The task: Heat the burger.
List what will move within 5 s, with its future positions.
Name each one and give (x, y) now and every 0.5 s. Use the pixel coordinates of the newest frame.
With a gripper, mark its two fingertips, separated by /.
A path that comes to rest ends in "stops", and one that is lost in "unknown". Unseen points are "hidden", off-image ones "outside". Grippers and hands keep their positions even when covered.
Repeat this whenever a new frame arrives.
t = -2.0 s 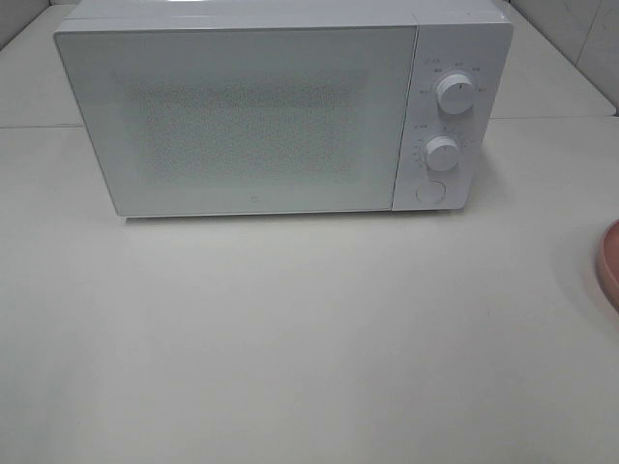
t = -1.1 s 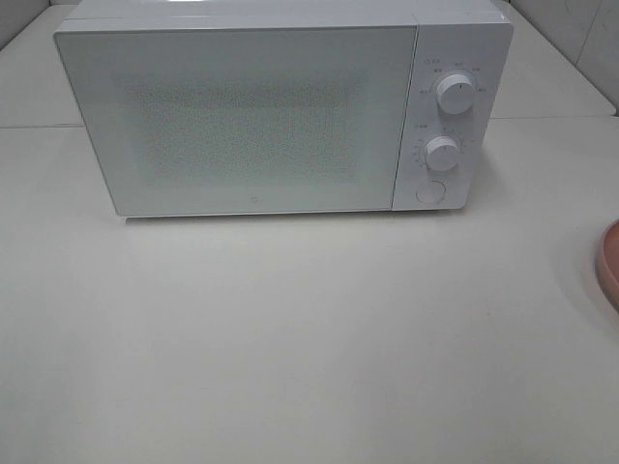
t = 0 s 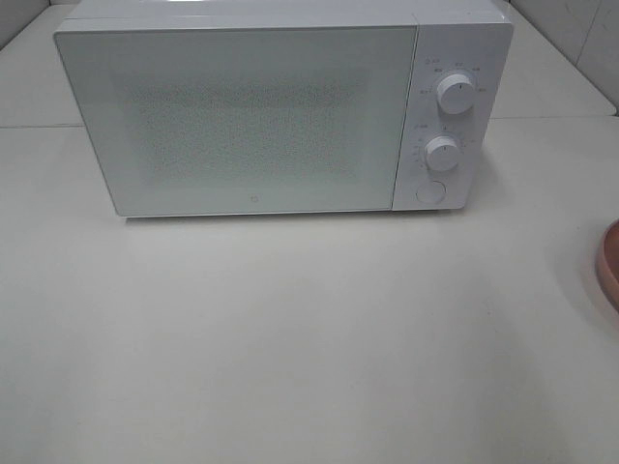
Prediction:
white microwave door: (246, 122) (246, 122) (246, 122) (246, 122) (246, 122) (246, 122) (246, 122) (246, 122) (246, 122) (241, 133) (230, 160)
black robot gripper: outside (604, 176)/(609, 155) (540, 168)/(549, 148) (477, 190)/(482, 179) (446, 199)/(447, 192) (434, 200)/(436, 194) (426, 199)/(427, 193) (424, 196)/(426, 190) (422, 196)/(424, 190) stops

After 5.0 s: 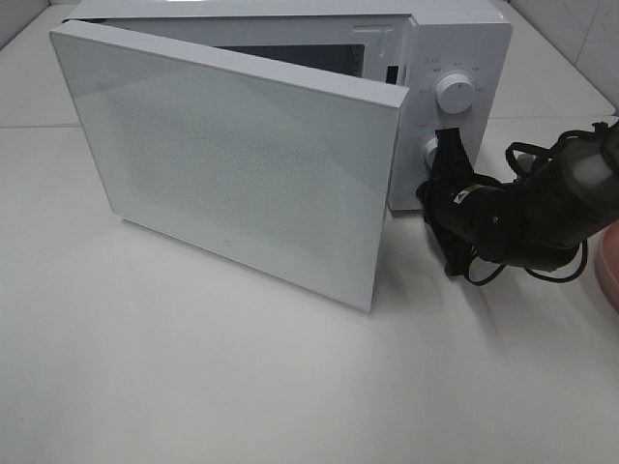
white microwave door: (230, 160) (190, 201) (164, 215) stops
black robot gripper: (419, 195)/(421, 188) (420, 194)/(422, 188) (427, 192)/(428, 186) (427, 192)/(428, 186) (437, 205)/(439, 198) (444, 223)/(446, 214) (427, 253)/(426, 231) (464, 342)/(444, 309) (518, 324)/(519, 269) (538, 300)/(547, 238) (558, 319)/(559, 259)

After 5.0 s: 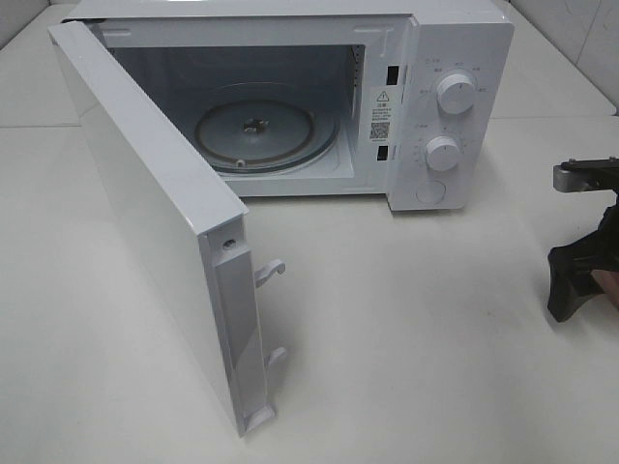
pink plate: (611, 265) (611, 265) (607, 272) (607, 273) (605, 275) (597, 279) (579, 279) (534, 263) (456, 236) (414, 232) (375, 225)
burger: hidden hidden hidden hidden hidden hidden hidden (535, 216) (457, 189) (417, 185) (380, 179)
black robot gripper: (558, 319)/(559, 259) (554, 325)/(555, 266) (581, 319)/(577, 271) (598, 314)/(590, 272) (602, 319)/(586, 279) (587, 331)/(578, 294) (557, 334)/(563, 303) (529, 322)/(535, 292) (493, 304)/(493, 273) (469, 286)/(469, 258) (441, 269)/(441, 244)

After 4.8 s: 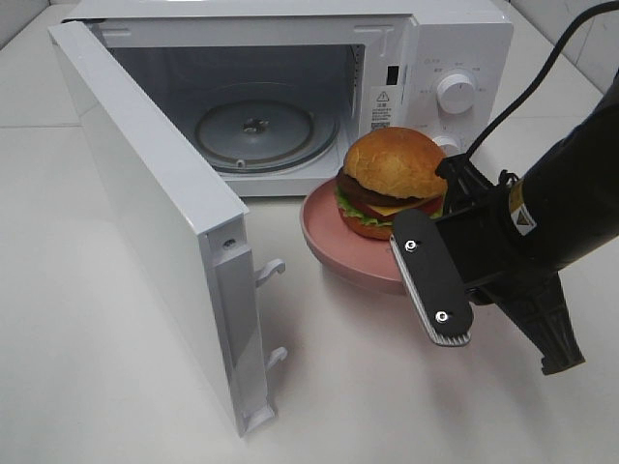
pink plate: (389, 229) (353, 218) (320, 205) (296, 185) (273, 165) (261, 153) (250, 138) (237, 123) stops
burger: (394, 183) (359, 174) (326, 163) (304, 146) (281, 129) (269, 115) (258, 99) (245, 88) (239, 89) stops
black robot gripper: (455, 276)/(455, 249) (421, 260)/(421, 235) (389, 243)/(389, 219) (362, 221)/(362, 199) (334, 199)/(334, 178) (318, 184)/(318, 165) (303, 168)/(303, 150) (284, 155)/(284, 138) (272, 158)/(272, 140) (266, 160)/(266, 142) (267, 159)/(267, 141)

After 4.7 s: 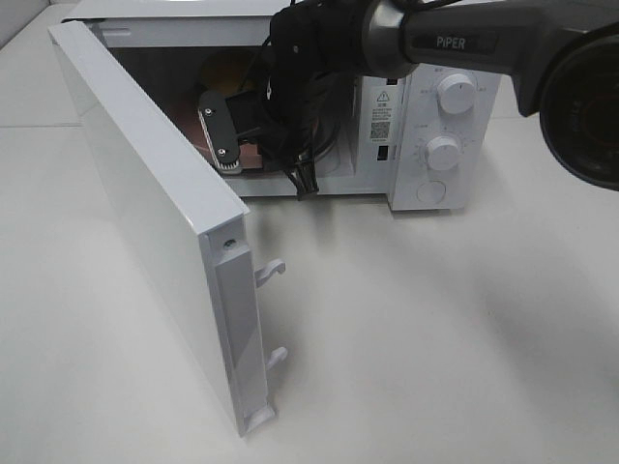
pink plate: (232, 126) (237, 123) (242, 121) (245, 119) (248, 119) stops
black robot gripper: (265, 160)/(265, 142) (268, 158)/(268, 141) (271, 157)/(271, 139) (271, 157)/(269, 138) (272, 164)/(265, 130) (281, 174)/(274, 132) (294, 183)/(291, 144) (308, 192)/(308, 155) (345, 209)/(366, 184) (406, 234)/(454, 217) (470, 263)/(533, 234)

